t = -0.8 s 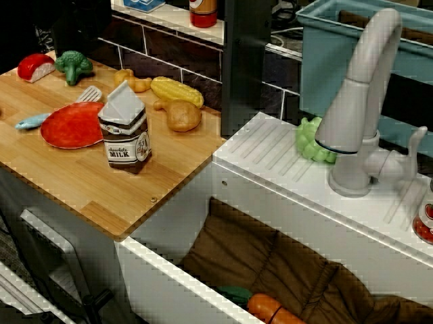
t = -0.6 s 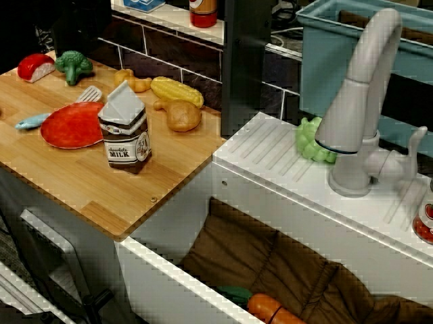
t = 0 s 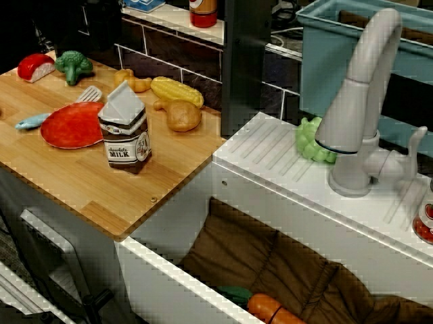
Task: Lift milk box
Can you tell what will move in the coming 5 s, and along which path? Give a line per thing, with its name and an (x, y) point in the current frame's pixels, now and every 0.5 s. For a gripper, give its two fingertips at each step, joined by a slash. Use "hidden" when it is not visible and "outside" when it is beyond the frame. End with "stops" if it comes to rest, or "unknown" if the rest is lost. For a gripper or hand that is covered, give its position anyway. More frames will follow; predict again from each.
chocolate milk carton: (125, 130) (125, 130) (125, 130) (125, 130) (125, 130) (125, 130) (125, 130) (128, 129) (129, 131) (129, 135) (125, 117)
black gripper: (60, 40)/(104, 52) (67, 51)/(112, 62) (73, 70)/(117, 81) (80, 88)/(122, 99) (85, 107)/(126, 117) (87, 112)/(127, 122) (94, 116)/(134, 126) (99, 116)/(139, 127) (101, 118)/(141, 129) (99, 124)/(138, 135) (94, 104)/(134, 115)

